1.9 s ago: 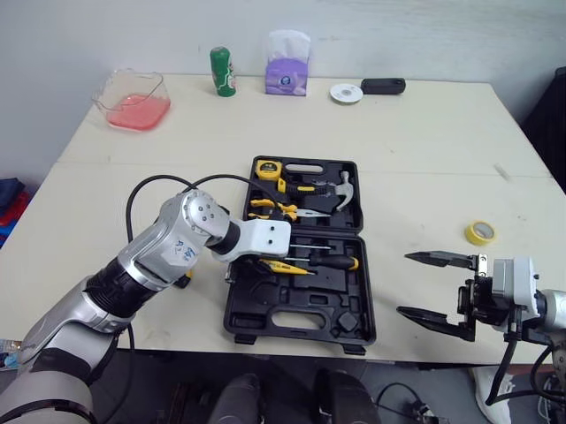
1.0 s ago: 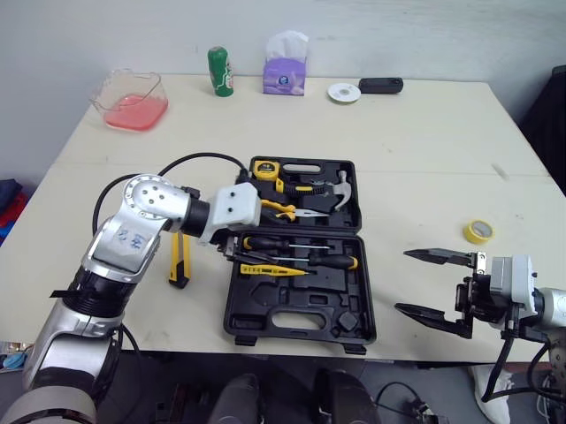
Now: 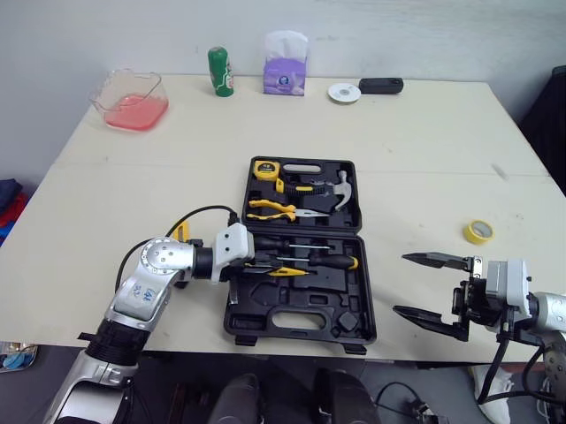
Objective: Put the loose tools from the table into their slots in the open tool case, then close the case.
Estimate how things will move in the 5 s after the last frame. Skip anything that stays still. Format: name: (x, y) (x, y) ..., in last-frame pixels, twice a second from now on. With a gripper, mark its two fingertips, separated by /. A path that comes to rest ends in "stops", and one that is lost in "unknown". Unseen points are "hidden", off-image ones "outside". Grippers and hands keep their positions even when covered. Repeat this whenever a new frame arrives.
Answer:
left gripper: (283, 262)/(281, 268) (284, 256)/(282, 262) (284, 249)/(283, 256) (176, 248)/(194, 258) (26, 252)/(72, 267) (8, 266)/(53, 276) (48, 259)/(96, 268) (120, 258)/(163, 262) (161, 260)/(196, 260) (174, 263)/(204, 263) (170, 257)/(190, 256)
right gripper: (402, 256)/(393, 307) (411, 248)/(400, 298) (421, 240)/(408, 289) (485, 237)/(465, 278) (564, 239)/(536, 270) (564, 242)/(535, 271) (493, 228)/(463, 261) (416, 222)/(403, 269) (389, 233)/(385, 285) (382, 236)/(380, 290) (379, 234)/(376, 288)

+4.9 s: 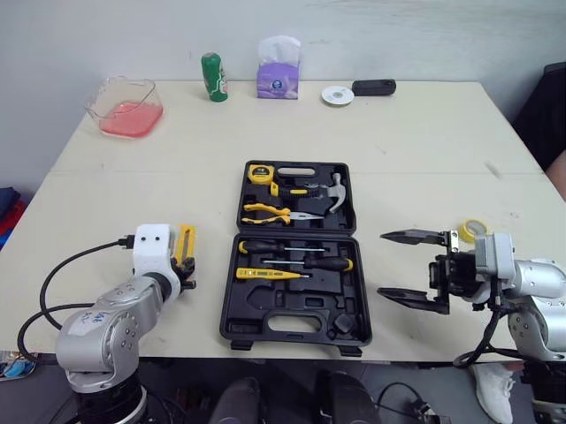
yellow utility knife: (183, 257) (165, 238) (262, 229) (295, 295) (295, 296) (296, 298) (296, 301) stops
left gripper: (174, 261)/(193, 260) (155, 243)/(177, 243) (257, 224)/(256, 254) (290, 282)/(287, 307) (288, 284)/(290, 307) (295, 283)/(295, 301) (301, 282)/(300, 295) (307, 282)/(304, 289) (308, 300)/(306, 306) stops
right gripper: (379, 236)/(377, 291) (376, 225)/(371, 280) (403, 243)/(395, 295) (422, 275)/(412, 328) (421, 279)/(413, 335) (421, 276)/(412, 330) (420, 273)/(411, 326) (420, 269)/(409, 322) (428, 274)/(417, 325) stops

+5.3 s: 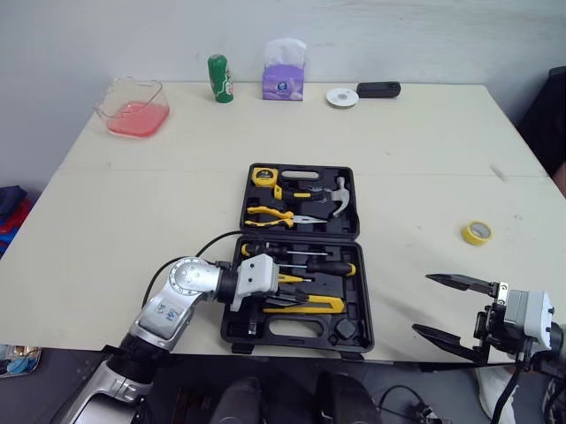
yellow tape roll: (477, 233) (474, 233) (477, 233) (477, 233) (474, 231) (472, 229) (471, 228) (475, 227) (475, 227) (474, 228) (445, 236)
left gripper: (309, 296)/(306, 302) (300, 300)/(297, 306) (297, 285)/(294, 291) (151, 214)/(175, 247) (166, 211)/(188, 248) (181, 208)/(202, 248) (207, 206)/(225, 251) (268, 208)/(278, 263) (278, 216)/(286, 276) (285, 223)/(292, 285) (286, 231)/(288, 294)
right gripper: (425, 276)/(412, 326) (421, 269)/(407, 320) (442, 257)/(421, 303) outside outside outside (517, 206)/(493, 240) (475, 213)/(463, 245) (470, 219)/(459, 248) (471, 224)/(459, 250) (445, 235)/(437, 254)

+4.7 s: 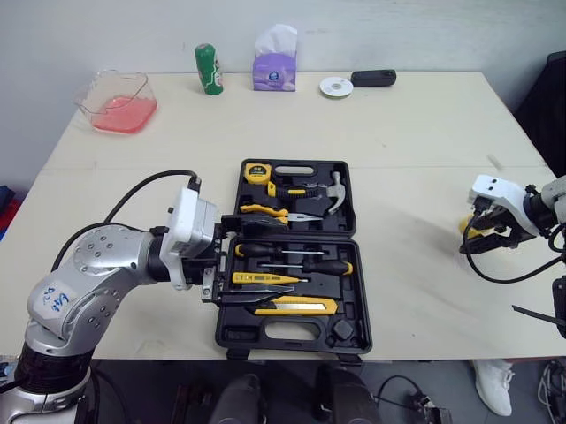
yellow tape roll: (473, 228) (427, 241) (383, 279) (355, 325) (350, 327) stops
left gripper: (288, 226)/(294, 288) (284, 235)/(283, 298) (278, 251)/(271, 315) (274, 268)/(264, 330) (273, 268)/(264, 330) (269, 266)/(262, 328) (265, 264)/(261, 326) (263, 262)/(260, 323) (259, 262)/(257, 322) (243, 258)/(247, 313) (228, 246)/(236, 287)
right gripper: (471, 226)/(459, 250) (428, 242)/(423, 257) (387, 281)/(387, 293) (361, 328)/(363, 342) (356, 327)/(358, 344) (354, 322)/(360, 343) (352, 317)/(362, 342) (345, 316)/(353, 336) (335, 322)/(337, 330) (337, 325)/(339, 332) (347, 308)/(349, 314)

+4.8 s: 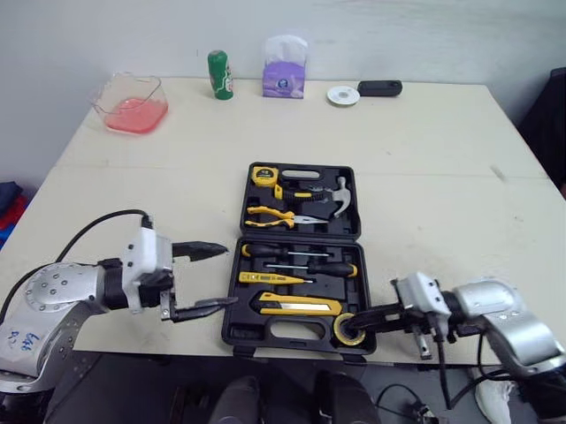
yellow voltage tester pen: (276, 278) (274, 279) (272, 279) (272, 278) (275, 274) (275, 273) (275, 272) (275, 271) (274, 269) (272, 267) (270, 250)
yellow utility knife: (295, 305) (294, 305) (293, 306) (294, 303) (295, 299) (295, 298) (295, 297) (295, 296) (294, 294) (291, 291) (289, 273)
yellow tape roll: (349, 329) (348, 329) (347, 329) (348, 325) (350, 319) (351, 318) (351, 317) (350, 316) (348, 315) (345, 314) (340, 295)
black tool case: (300, 261) (298, 261) (295, 261) (296, 259) (298, 254) (298, 253) (299, 252) (299, 251) (298, 250) (295, 246) (297, 224)
left gripper: (228, 249)/(238, 299) (228, 241)/(234, 268) (227, 232)/(230, 236) (235, 234)/(236, 238) (236, 233)/(237, 238) (241, 221)/(241, 227) (245, 209)/(244, 216) (249, 202)/(248, 209) (251, 201)/(250, 208) (247, 201)/(246, 207) (241, 186)/(242, 192)
right gripper: (343, 322)/(346, 329) (352, 285)/(354, 291) (361, 248)/(362, 253) (354, 238)/(355, 244) (352, 232)/(353, 238) (349, 221)/(350, 228) (347, 210)/(348, 217) (345, 203)/(347, 210) (347, 202)/(348, 209) (347, 198)/(348, 205) (355, 189)/(354, 196)

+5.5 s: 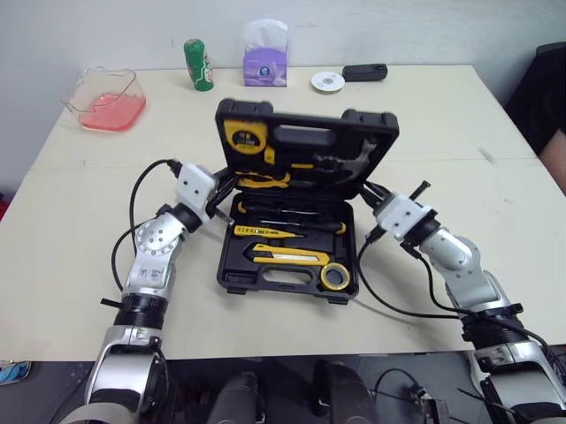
black tool case: (299, 202) (299, 231) (299, 253) stops
left gripper: (234, 171)/(238, 178) (193, 206)/(205, 218) (162, 235)/(179, 250) (171, 239)/(183, 251) (180, 244)/(187, 251) (192, 232)/(194, 236) (221, 206)/(221, 211) (230, 227)/(230, 233) (217, 243)/(218, 248) (264, 240)/(265, 244) (353, 228)/(352, 233)
right gripper: (363, 181)/(359, 187) (383, 216)/(374, 236) (398, 243)/(386, 272) (395, 232)/(387, 252) (392, 221)/(388, 233) (394, 237)/(393, 241) (382, 290)/(381, 295) (366, 277)/(365, 282) (367, 252)/(365, 257) (376, 249)/(374, 254) (389, 261)/(387, 265)

